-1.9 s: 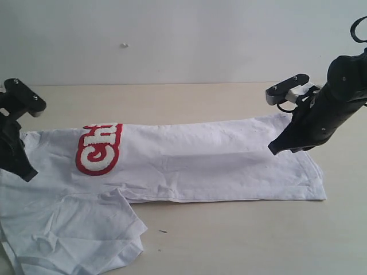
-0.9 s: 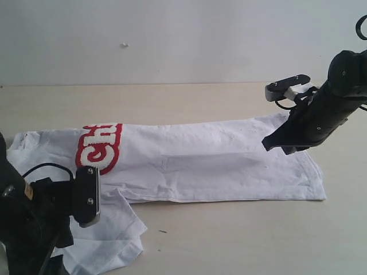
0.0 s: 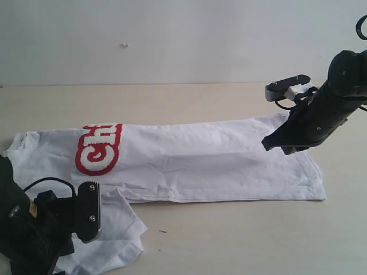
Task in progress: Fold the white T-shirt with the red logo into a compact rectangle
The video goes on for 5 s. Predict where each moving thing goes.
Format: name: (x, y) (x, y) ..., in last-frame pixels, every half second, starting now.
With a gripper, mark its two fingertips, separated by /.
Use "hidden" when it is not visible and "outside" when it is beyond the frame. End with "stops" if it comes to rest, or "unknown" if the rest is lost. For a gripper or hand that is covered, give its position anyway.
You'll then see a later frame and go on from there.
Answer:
white T-shirt with red logo: (140, 179) (143, 181) (153, 179) (163, 178) (165, 178) (165, 178) (165, 178) (165, 178) (163, 178) stops
robot's left gripper: (70, 253)/outside outside (70, 273)/outside (81, 178)/(81, 182) (85, 135)/(95, 163) (88, 176)/(88, 176) (85, 178)/(89, 189) (87, 173)/(95, 192) (94, 171)/(94, 172) (95, 135)/(98, 139) (80, 118)/(92, 132)

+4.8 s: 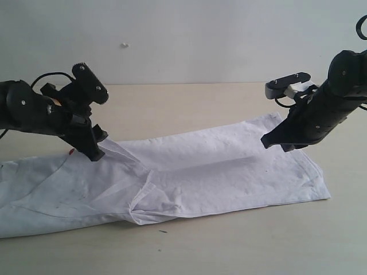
white T-shirt with red logo: (161, 177) (161, 177) (161, 177) (161, 177) (161, 177) (161, 177) (162, 177) (163, 174) (156, 167) (143, 158) (183, 156)
robot's left gripper: (89, 117)/(105, 139) (36, 130)/(37, 131) outside outside/(5, 173) outside/(6, 174) outside/(9, 186) (18, 202)/(43, 191) (34, 198)/(38, 196) outside (20, 110)/(23, 106) (158, 80)/(163, 77)
robot's right gripper: (285, 148)/(285, 148) (284, 148)/(284, 148) (281, 148)/(282, 148) (280, 148)/(280, 148) (280, 148)/(280, 148) (280, 148)/(280, 148) (280, 149)/(280, 149) (279, 151)/(279, 151) (278, 152)/(278, 151) (283, 149)/(283, 149) (337, 147)/(337, 147)

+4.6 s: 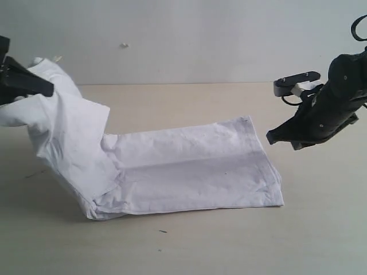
white T-shirt with red logo: (140, 156) (194, 156) (204, 167) (204, 167) (204, 167) (204, 167) (203, 166) (202, 164) (203, 161) (203, 164) (203, 164)
robot's left gripper: (49, 96)/(52, 92) (177, 78)/(182, 75) (214, 92)/(245, 80) (163, 119)/(174, 123) (117, 152)/(128, 159) (115, 157)/(126, 164) (116, 155)/(127, 162) (118, 159)/(129, 166) (120, 171)/(131, 177) stops
robot's right gripper: (293, 146)/(294, 146) (335, 149)/(335, 148) (328, 149)/(328, 149) (300, 152)/(301, 152) (271, 169)/(278, 169) (266, 181)/(294, 185) (264, 176)/(272, 177) (257, 141)/(260, 142) (254, 130)/(258, 130) (250, 143)/(268, 146) (265, 187)/(285, 190)

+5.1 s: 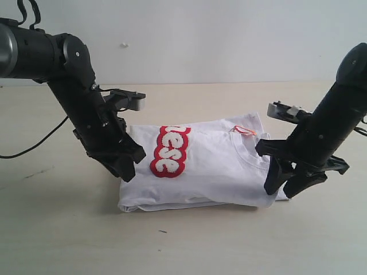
white T-shirt with red logo: (203, 164) (203, 164) (203, 164) (207, 154) (207, 160) (206, 164) (205, 163) (205, 163) (205, 163) (206, 160) (208, 153)
robot's left gripper: (121, 174)/(132, 179) (121, 174)/(132, 179) (121, 174)/(132, 179) (123, 174)/(134, 179) (129, 188)/(139, 193) (130, 189)/(141, 194) (144, 136)/(155, 140) (154, 141)/(165, 145) (155, 145)/(166, 149) (156, 146)/(166, 150) (147, 168)/(156, 174)
robot's right gripper: (265, 192)/(285, 196) (248, 187)/(267, 193) (232, 158)/(233, 159) (203, 76)/(204, 77) (240, 122)/(241, 122) (254, 147)/(270, 147) (258, 108)/(277, 108) (233, 106)/(256, 108) (216, 126)/(237, 123) (222, 128)/(223, 128) (202, 63)/(203, 63)

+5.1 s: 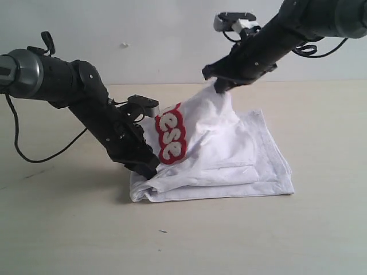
white T-shirt with red logo: (209, 152) (210, 153) (210, 153) (214, 153) (229, 157) (230, 157) (222, 158) (209, 159) (209, 159) (209, 159) (194, 157)
robot's left gripper: (145, 170)/(155, 176) (137, 169)/(146, 175) (137, 168)/(147, 174) (138, 159)/(148, 165) (147, 144)/(158, 149) (181, 178)/(191, 184) (157, 172)/(167, 176) (125, 142)/(135, 145) (155, 139)/(165, 141) (177, 156)/(188, 159) (156, 160)/(167, 163)
robot's right gripper: (214, 84)/(217, 84) (232, 131)/(257, 128) (243, 155)/(249, 154) (262, 125)/(264, 124) (296, 134)/(323, 124) (245, 137)/(246, 137) (258, 149)/(259, 148) (216, 154)/(216, 154) (243, 130)/(243, 130) (255, 142)/(255, 142) (255, 143)/(256, 142)

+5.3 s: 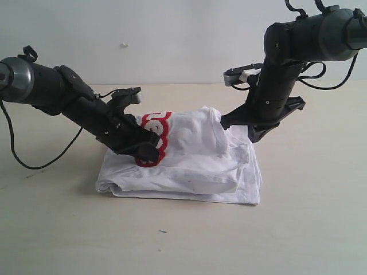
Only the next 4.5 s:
robot's left gripper: (146, 160)/(156, 161) (153, 143)/(161, 145) (117, 64)/(118, 64) (46, 33)/(47, 33) (10, 78)/(11, 78) (2, 91)/(3, 91) (6, 101)/(7, 101) outside outside outside
robot's right gripper: (252, 140)/(252, 140) (254, 115)/(254, 115) (285, 83)/(285, 82) (302, 69)/(302, 69) (325, 75)/(326, 75) (326, 68)/(327, 68) stops

